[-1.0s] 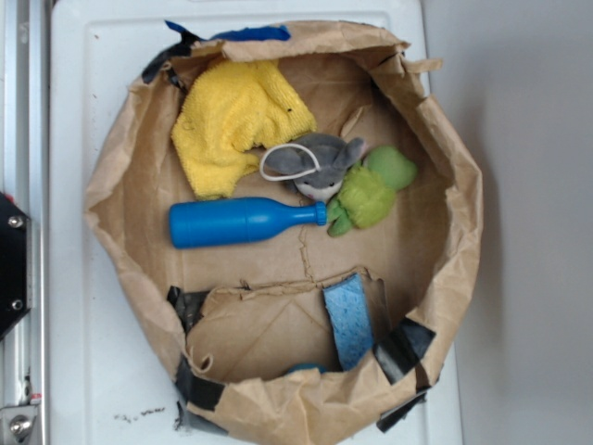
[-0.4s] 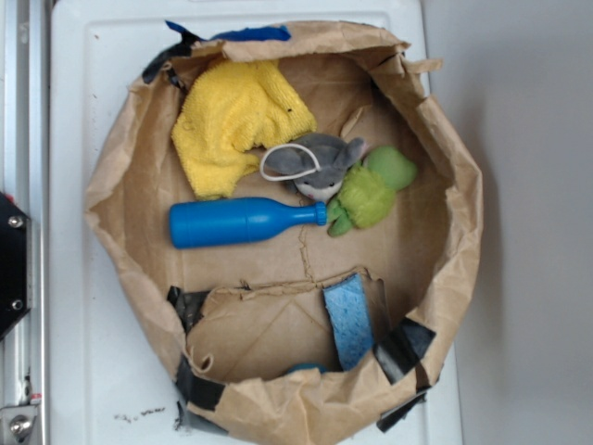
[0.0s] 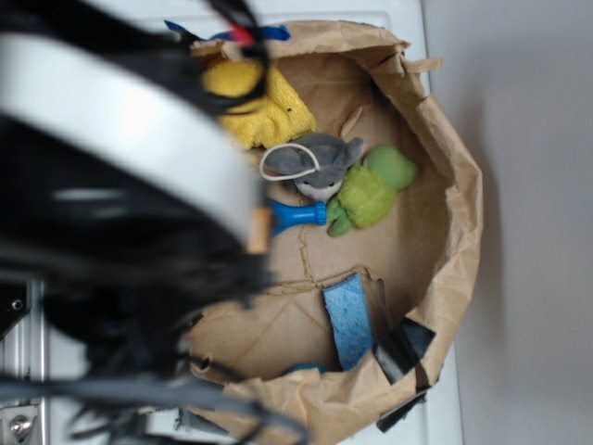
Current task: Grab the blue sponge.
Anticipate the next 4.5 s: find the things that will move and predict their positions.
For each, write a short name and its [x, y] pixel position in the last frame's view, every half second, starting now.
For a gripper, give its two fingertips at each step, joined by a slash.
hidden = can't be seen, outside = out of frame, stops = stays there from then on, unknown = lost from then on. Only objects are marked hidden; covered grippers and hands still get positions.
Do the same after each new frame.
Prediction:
blue sponge: [349, 324] [349, 324] [349, 324] [349, 324] [349, 324] [349, 324] hidden hidden [357, 321] [350, 235]
black robot gripper: [116, 209]/[199, 227] [261, 194]/[338, 216] [343, 184]/[417, 207] [339, 170]/[402, 193] [292, 211]/[352, 236] [274, 305]/[334, 328] [324, 316]/[375, 337] [334, 312]/[374, 326] [338, 299]/[369, 309] [329, 202]/[361, 213]

